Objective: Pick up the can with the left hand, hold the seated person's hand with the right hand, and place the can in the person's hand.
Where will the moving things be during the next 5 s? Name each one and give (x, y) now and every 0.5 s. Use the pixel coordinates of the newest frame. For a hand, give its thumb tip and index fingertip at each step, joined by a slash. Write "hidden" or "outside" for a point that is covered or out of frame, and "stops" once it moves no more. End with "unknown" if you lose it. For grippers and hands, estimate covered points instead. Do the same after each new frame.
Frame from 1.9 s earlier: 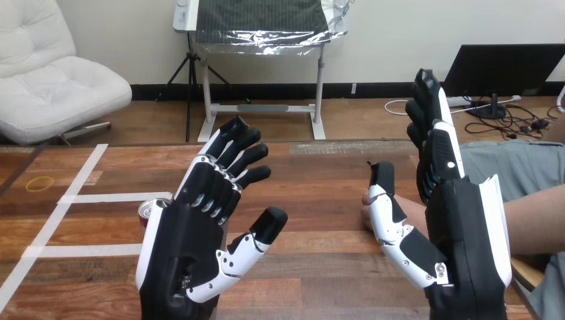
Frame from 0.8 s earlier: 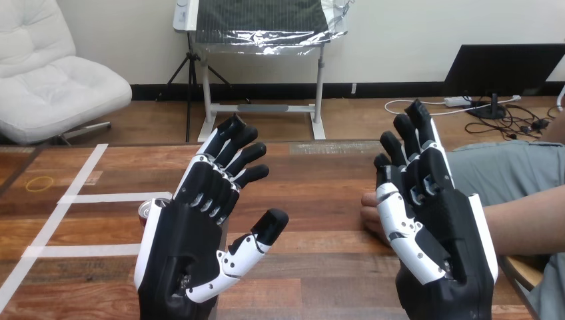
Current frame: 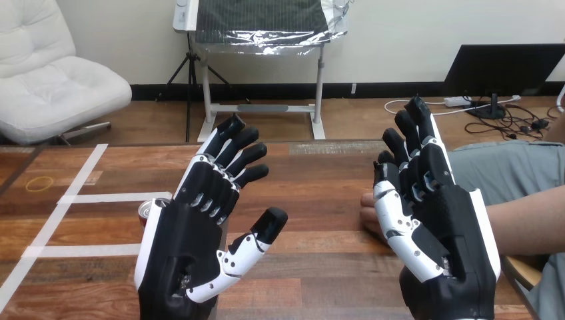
left robot hand: (281, 212)/(237, 118) (278, 211)/(233, 117) (273, 208)/(224, 112) (269, 206)/(219, 109) (268, 204)/(217, 108) (260, 199)/(205, 103) (245, 190)/(187, 90) (224, 179)/(159, 79) (213, 175)/(140, 74) (207, 173)/(132, 76) (207, 179)/(127, 90)

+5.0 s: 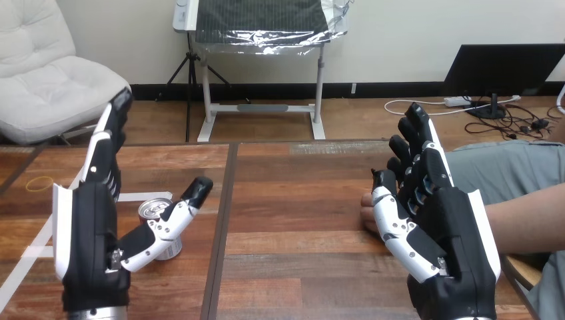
left robot hand: (207, 179)/(127, 90) (208, 183)/(130, 96) (229, 186)/(159, 90) (233, 191)/(163, 103) (226, 198)/(150, 115) (209, 194)/(126, 113) (196, 185)/(108, 104) (195, 186)/(112, 111) (205, 195)/(134, 130) (216, 204)/(155, 146) (219, 206)/(161, 150)
right robot hand: (380, 171)/(414, 104) (378, 173)/(412, 106) (380, 172)/(413, 106) (383, 172)/(416, 105) (385, 170)/(419, 104) (386, 169)/(420, 103) (391, 168)/(426, 102) stops

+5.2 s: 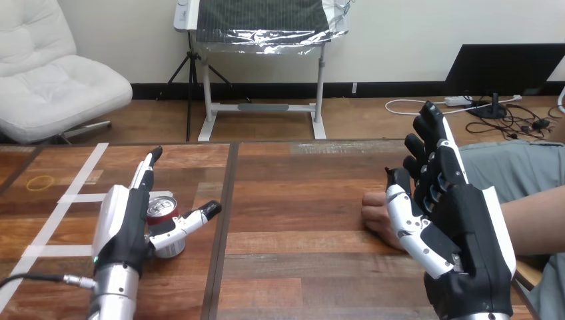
left robot hand: (218, 206)/(161, 149) (213, 210)/(158, 151) (204, 212)/(148, 151) (200, 213)/(143, 153) (200, 214)/(150, 161) (205, 215)/(163, 173) (212, 214)/(174, 179) (214, 211)/(176, 177) (214, 213)/(180, 180) (213, 215)/(184, 185) (210, 216)/(190, 192)
right robot hand: (394, 170)/(428, 103) (395, 167)/(430, 99) (395, 167)/(430, 99) (395, 166)/(429, 99) (398, 163)/(432, 95) (398, 160)/(433, 92) stops

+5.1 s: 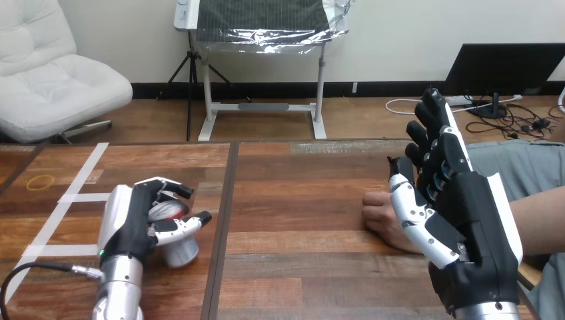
red and silver drink can: (173, 233) (163, 250) (154, 265) (153, 267) (152, 268) (151, 269) (150, 270) (149, 270) (146, 273) (143, 274) (140, 276)
left robot hand: (209, 216)/(192, 194) (210, 215)/(194, 192) (210, 215)/(194, 192) (210, 214)/(194, 191) (210, 214)/(194, 191) (211, 213)/(194, 190) (213, 212)/(196, 187) (213, 212)/(197, 184) (212, 209)/(198, 178) (208, 206)/(195, 173) (205, 203)/(191, 168)
right robot hand: (396, 159)/(431, 88) (396, 159)/(431, 88) (396, 159)/(431, 88) (399, 158)/(431, 89) (402, 158)/(432, 89) (404, 157)/(431, 89) stops

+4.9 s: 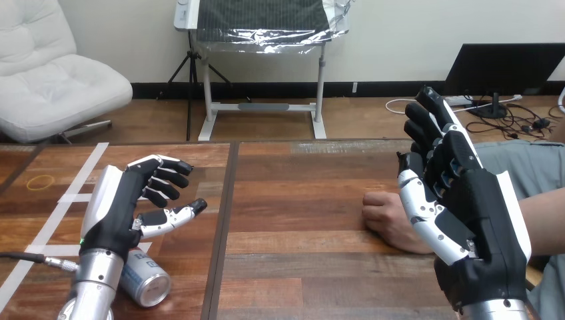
left robot hand: (205, 203)/(192, 169) (205, 200)/(191, 166) (206, 196)/(190, 162) (182, 205)/(160, 171) (152, 216)/(123, 183) (143, 223)/(113, 193) (150, 227)/(120, 202) (156, 230)/(127, 209) (160, 233)/(131, 208) (157, 233)/(130, 207) (146, 226)/(121, 204)
right robot hand: (406, 154)/(426, 88) (409, 153)/(426, 89) (411, 153)/(426, 90) (414, 153)/(426, 90) stops

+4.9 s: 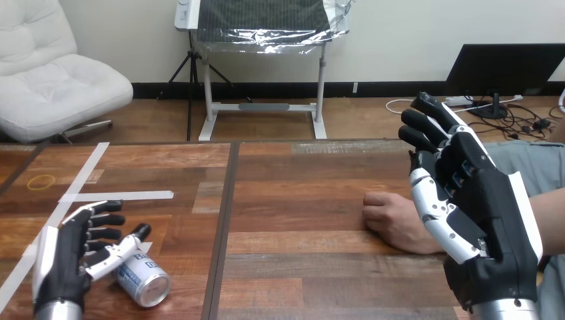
red and silver drink can: (139, 277) (139, 277) (139, 277) (139, 277) (139, 277) (139, 277) (140, 276) (142, 275) (147, 274) (150, 273) (153, 273)
left robot hand: (147, 227)/(122, 204) (144, 224)/(119, 203) (146, 225)/(122, 204) (160, 230)/(136, 204) (170, 232)/(144, 204) (169, 237)/(143, 206) (170, 240)/(145, 209) (174, 240)/(147, 209) (182, 239)/(156, 208) (185, 239)/(160, 207) (189, 239)/(164, 207)
right robot hand: (418, 153)/(419, 95) (418, 151)/(420, 93) (422, 149)/(422, 91) (423, 149)/(421, 93) stops

